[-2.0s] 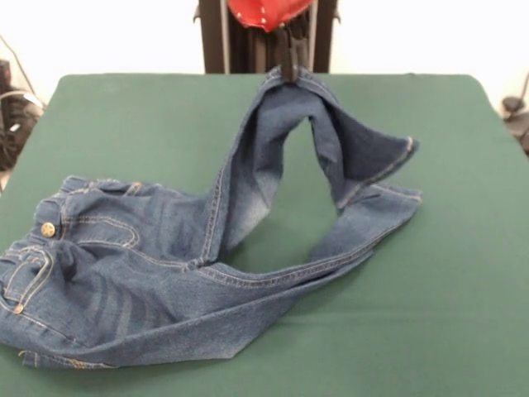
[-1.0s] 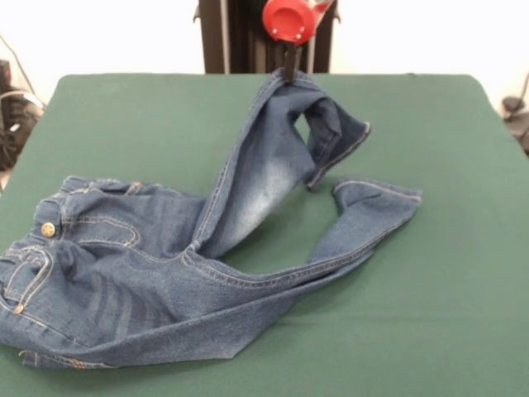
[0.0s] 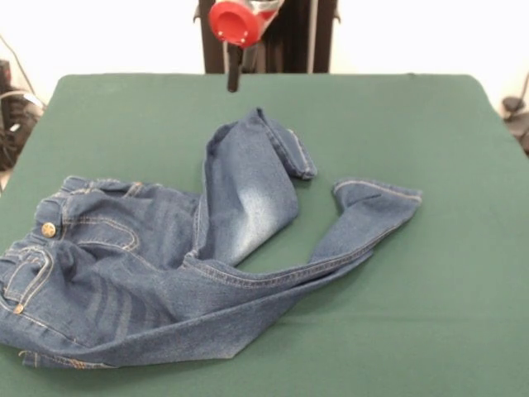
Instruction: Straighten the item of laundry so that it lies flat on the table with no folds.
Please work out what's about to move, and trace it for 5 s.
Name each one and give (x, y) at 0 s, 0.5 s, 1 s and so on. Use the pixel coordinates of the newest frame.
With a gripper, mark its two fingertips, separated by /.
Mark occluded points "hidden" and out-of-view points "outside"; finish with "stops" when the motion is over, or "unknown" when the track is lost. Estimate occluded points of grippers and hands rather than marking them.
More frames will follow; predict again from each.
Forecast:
gripper: (233, 86)/(245, 70) (238, 66)/(258, 50) (276, 66)/(295, 49) (358, 88)/(370, 70) (406, 115)/(414, 96) (374, 146)/(382, 126) (349, 164)/(358, 144) (377, 175)/(384, 154) (394, 192)/(398, 171) (369, 208)/(375, 187) (369, 209)/(375, 189)

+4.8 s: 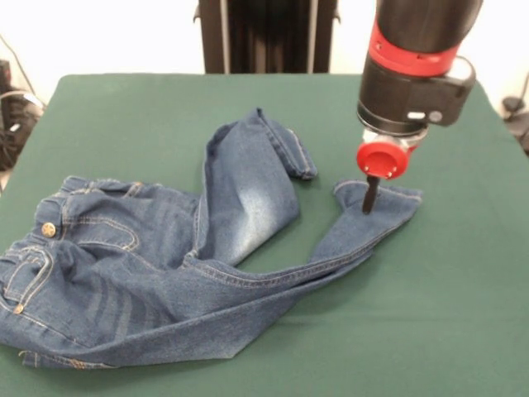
blue jeans: (172, 255) (172, 255) (173, 256) (173, 257) (173, 259) (173, 260) (173, 261) (173, 265) (173, 271) (175, 277) (177, 282)
gripper: (365, 208)/(371, 188) (378, 215)/(384, 195) (391, 233)/(398, 213) (388, 248)/(394, 229) (391, 252)/(395, 233) (393, 246)/(393, 246) (394, 247)/(394, 247) (398, 259)/(398, 259) (401, 274)/(401, 274) (422, 295)/(422, 295) (442, 322)/(442, 322)

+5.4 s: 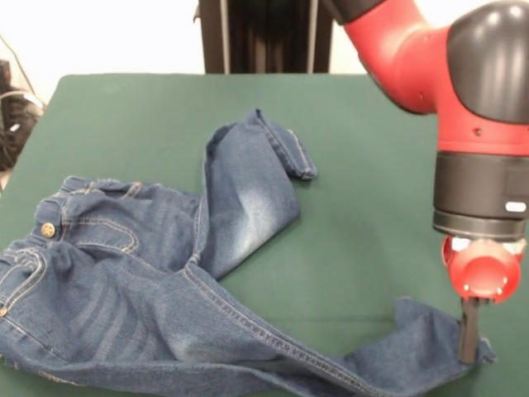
gripper: (464, 358)/(464, 358) (470, 394)/(470, 394) outside outside outside outside outside outside/(522, 395) outside (459, 350)/(490, 334) (436, 320)/(468, 304)

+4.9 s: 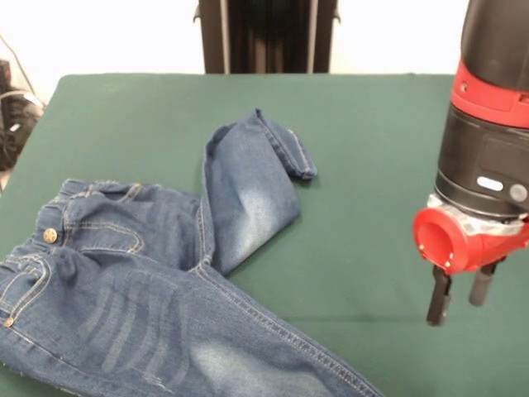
gripper: (436, 322)/(467, 307) (435, 295)/(465, 277) (414, 246)/(445, 228) (395, 218)/(424, 201) (389, 204)/(415, 188) (365, 173)/(390, 158) (325, 153)/(351, 140) (312, 140)/(336, 127) (305, 139)/(326, 126) (288, 134)/(309, 121) (288, 145)/(308, 131)

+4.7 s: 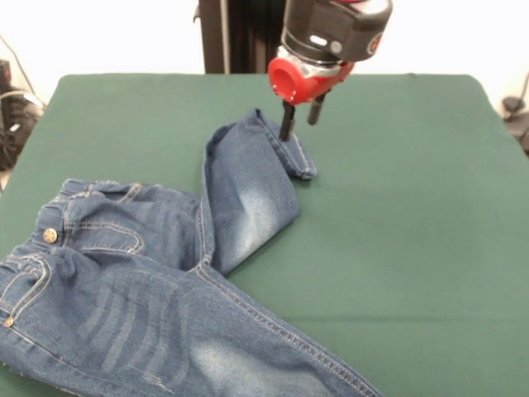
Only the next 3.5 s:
gripper: (285, 137)/(306, 125) (295, 149)/(314, 135) (298, 141)/(319, 127) (290, 126)/(313, 112) (300, 144)/(319, 129) (303, 148)/(321, 133) (278, 147)/(297, 133) (268, 153)/(286, 139)

